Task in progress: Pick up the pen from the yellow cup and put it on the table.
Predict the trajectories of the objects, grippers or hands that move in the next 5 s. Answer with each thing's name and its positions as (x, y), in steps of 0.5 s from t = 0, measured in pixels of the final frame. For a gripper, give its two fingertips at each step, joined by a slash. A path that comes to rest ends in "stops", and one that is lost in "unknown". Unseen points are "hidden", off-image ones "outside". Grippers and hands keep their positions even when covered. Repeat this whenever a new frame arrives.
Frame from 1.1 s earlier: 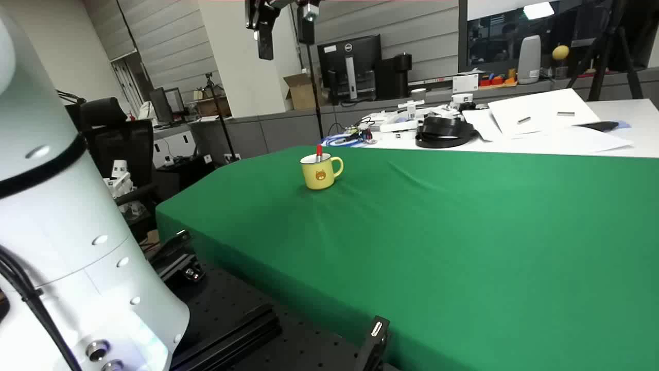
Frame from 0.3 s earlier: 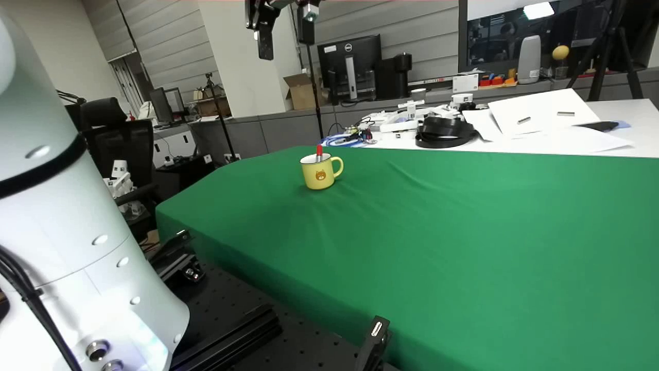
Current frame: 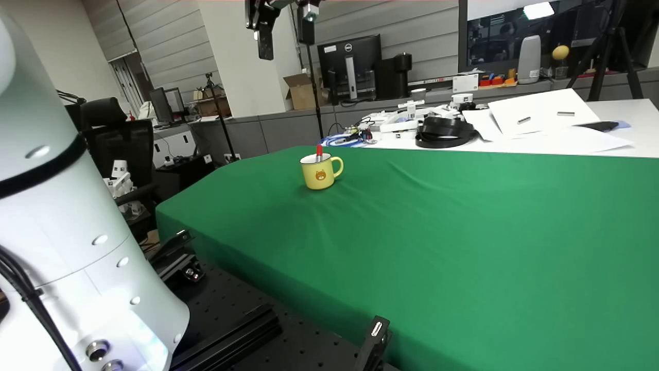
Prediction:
gripper: (308, 43)/(270, 58) (309, 45)/(271, 59) (322, 55)/(278, 69) (338, 67)/(297, 81) (326, 93)/(293, 100) (326, 107)/(296, 113) (326, 107)/(297, 112) (332, 128)/(303, 132) (338, 140)/(310, 142) (334, 139)/(307, 140) (330, 143)/(303, 145)

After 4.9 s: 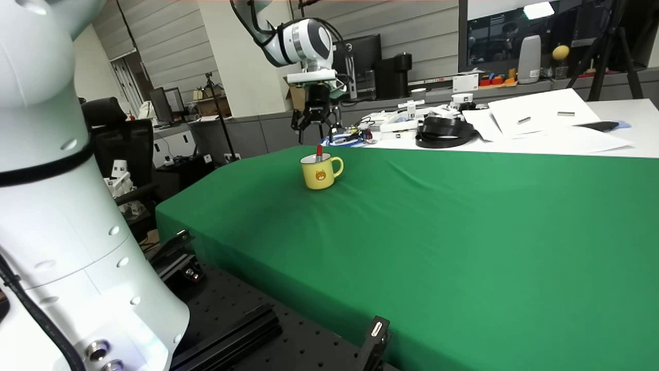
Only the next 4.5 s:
red and grey marker pen: (319, 165) (319, 165) (319, 165) (320, 164) (326, 155) (337, 137) (341, 134) (364, 162) (371, 188) (368, 195)
gripper: (330, 142)/(302, 144) (330, 148)/(303, 150) (327, 152)/(310, 154) (324, 152)/(318, 153) (331, 142)/(324, 142) (342, 123)/(336, 124) (346, 118)/(339, 119) (376, 147)/(368, 148) (379, 178)/(372, 178) (378, 188)/(372, 188)

